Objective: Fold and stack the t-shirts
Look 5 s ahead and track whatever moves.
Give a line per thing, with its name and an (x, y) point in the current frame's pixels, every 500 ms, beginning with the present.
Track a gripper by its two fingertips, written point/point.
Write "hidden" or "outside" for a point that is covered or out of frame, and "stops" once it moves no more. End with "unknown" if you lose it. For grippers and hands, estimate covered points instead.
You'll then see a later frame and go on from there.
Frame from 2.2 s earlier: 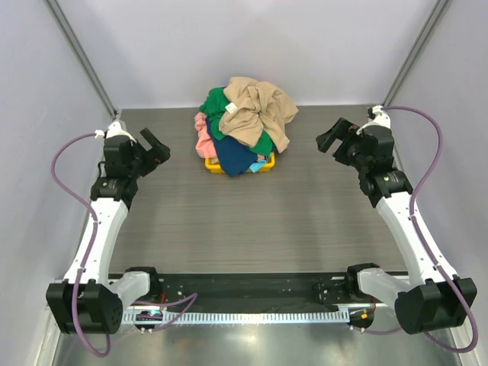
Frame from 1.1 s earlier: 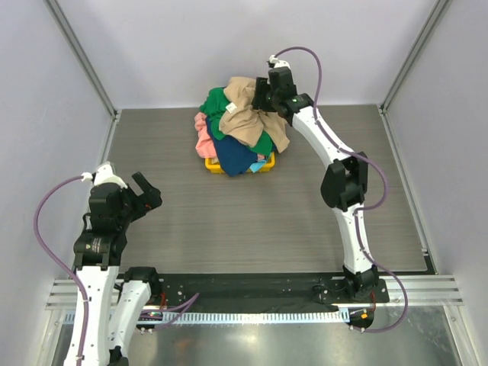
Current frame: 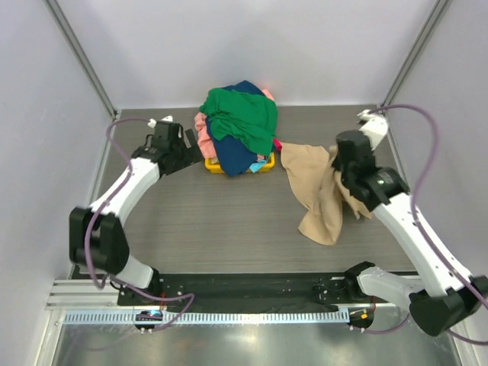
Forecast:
tan t-shirt: (322, 187) (321, 191) (321, 191) (320, 191) (320, 191) (282, 164) (260, 192) (246, 223) (246, 223) (246, 223) (248, 218)
yellow bin piled with clothes: (238, 134) (215, 134) (188, 135) (146, 136) (133, 136) stops
robot's left gripper: (181, 167)/(202, 157) (208, 164)/(211, 163) (186, 162)/(189, 161) (112, 170)/(116, 167) (87, 166)/(105, 150) (130, 182)/(149, 165) (125, 183)/(146, 166) (137, 216)/(158, 201) (139, 216)/(160, 202) stops
robot's right gripper: (345, 154)/(346, 154) (335, 174)/(336, 174) (335, 180)/(335, 180) (335, 182)/(336, 183) (332, 182)/(333, 182) (277, 135)/(277, 135) (314, 140)/(336, 144) (323, 184)/(348, 197) (227, 263)/(250, 254) (214, 261)/(233, 252) (240, 243)/(241, 243)

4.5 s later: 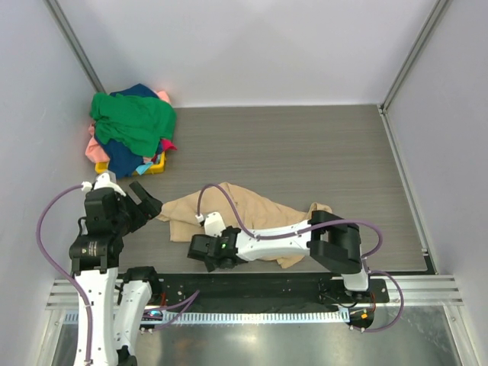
tan t-shirt: (246, 223) (248, 218) (251, 216) (254, 221) (254, 219) (254, 219) (247, 191) (246, 168) (270, 207) (270, 216) (274, 223)
robot's left gripper: (139, 216)/(160, 202) (141, 215)/(159, 203) (150, 208)/(164, 198) (165, 205)/(180, 196) (151, 220)/(163, 208) (152, 214)/(159, 205) (157, 189)/(157, 189) (101, 133)/(102, 132) (91, 136)/(91, 136) (157, 128)/(159, 125) (171, 151)/(185, 140)
robot's right gripper: (214, 260)/(233, 252) (241, 243)/(241, 243) (296, 171)/(296, 171) (318, 190)/(318, 190) (315, 186)/(315, 186) (313, 185)/(313, 185) (316, 171)/(316, 171) (404, 135)/(404, 134) outside (340, 81)/(346, 81) (326, 118)/(350, 124)

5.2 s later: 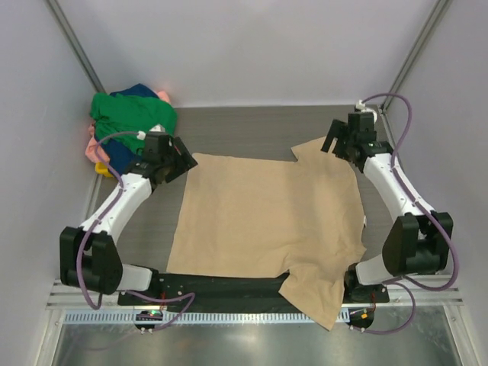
tan t-shirt: (274, 223) (274, 223) (276, 181) (277, 176) (277, 175) (277, 175) (277, 175) (277, 175) (276, 173) (272, 166) (272, 156)
robot's left gripper: (181, 172)/(196, 162) (199, 175)/(212, 168) (199, 148)/(210, 140) (190, 146)/(204, 137) (171, 217)/(184, 209) (177, 228)/(186, 221) (188, 217)/(188, 217) (189, 212)/(190, 212) (190, 212)/(190, 212) (185, 195)/(185, 195) (190, 166)/(190, 166)
robot's right gripper: (325, 147)/(348, 155) (320, 178)/(341, 186) (314, 133)/(332, 140) (323, 129)/(344, 136) (338, 192)/(361, 208) (347, 207)/(368, 229) (336, 226)/(354, 248) (315, 243)/(331, 258) (323, 249)/(323, 249) (333, 200)/(333, 200) (337, 152)/(337, 152)

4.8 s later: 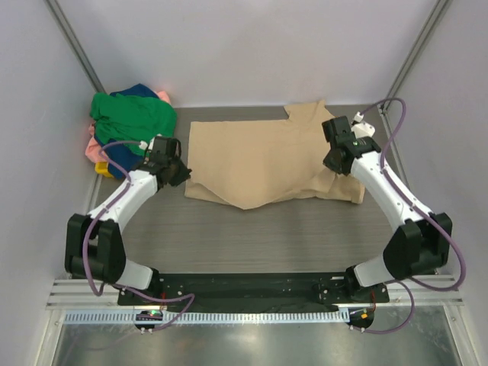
tan t-shirt: (271, 157) (272, 154) (273, 150) (273, 150) (275, 144) (276, 154) (276, 181) (274, 185) stops
robot's left gripper: (188, 176)/(188, 176) (186, 154)/(187, 153) (177, 182)/(189, 171) (182, 195)/(195, 183) (196, 179)/(197, 179) (189, 149)/(189, 149) (181, 217)/(181, 216) (168, 217)/(182, 205) (159, 208)/(177, 198) stops
robot's right gripper: (335, 167)/(336, 167) (326, 128)/(338, 134) (353, 161)/(374, 177) (347, 178)/(360, 191) (351, 179)/(353, 180) (367, 147)/(367, 147) (366, 210)/(371, 218) (354, 159)/(372, 178) (313, 115)/(334, 122) (301, 123)/(321, 126) (305, 119)/(313, 121)

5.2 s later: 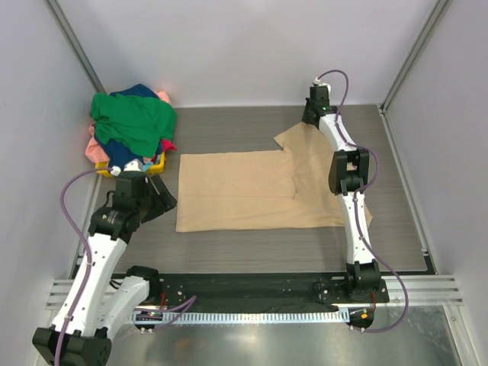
tan t-shirt: (274, 185) (274, 186) (274, 186) (274, 188) (274, 188) (274, 188) (274, 187) (274, 191) (274, 198) stops
robot's left gripper: (158, 209)/(175, 200) (176, 166)/(185, 160) (182, 154)/(194, 147) (180, 162)/(193, 155) (182, 155)/(188, 151) (188, 153)/(188, 153) (187, 157)/(187, 157) (182, 165)/(182, 165) (179, 181)/(179, 181) (176, 191)/(176, 191) (165, 210)/(181, 200)
robot's right gripper: (306, 120)/(306, 120) (306, 126)/(306, 126) (309, 126)/(309, 126) (307, 138)/(307, 138) (307, 139)/(307, 139) (307, 142)/(307, 142) (311, 132)/(311, 132) (321, 145)/(321, 145) (331, 165)/(331, 165) (340, 173)/(340, 173) (341, 190)/(357, 204)

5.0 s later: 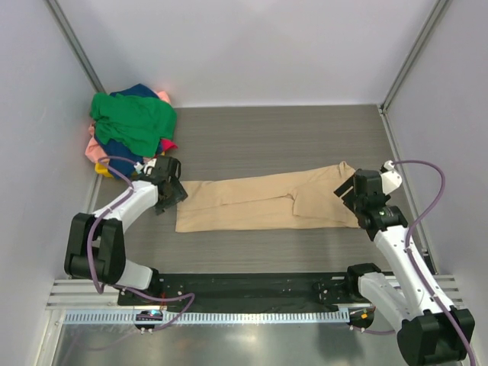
tan t-shirt: (276, 201) (276, 201) (268, 189) (264, 181) (261, 193) (271, 189) (274, 182) stops
robot's left gripper: (165, 209)/(181, 199) (190, 201)/(205, 195) (211, 204)/(225, 198) (262, 232)/(274, 226) (280, 266)/(294, 260) (235, 259)/(253, 254) (218, 252)/(237, 248) (240, 251)/(257, 248) (243, 255)/(257, 253) (243, 256)/(256, 254) (254, 251)/(258, 250)
robot's right gripper: (340, 189)/(356, 203) (316, 200)/(331, 213) (293, 168)/(306, 179) (253, 136)/(265, 143) (240, 132)/(253, 137) (268, 125)/(281, 133) (271, 121)/(286, 130) (301, 145)/(321, 155) (304, 227)/(320, 235) (300, 252)/(309, 256) (305, 252)/(305, 253)

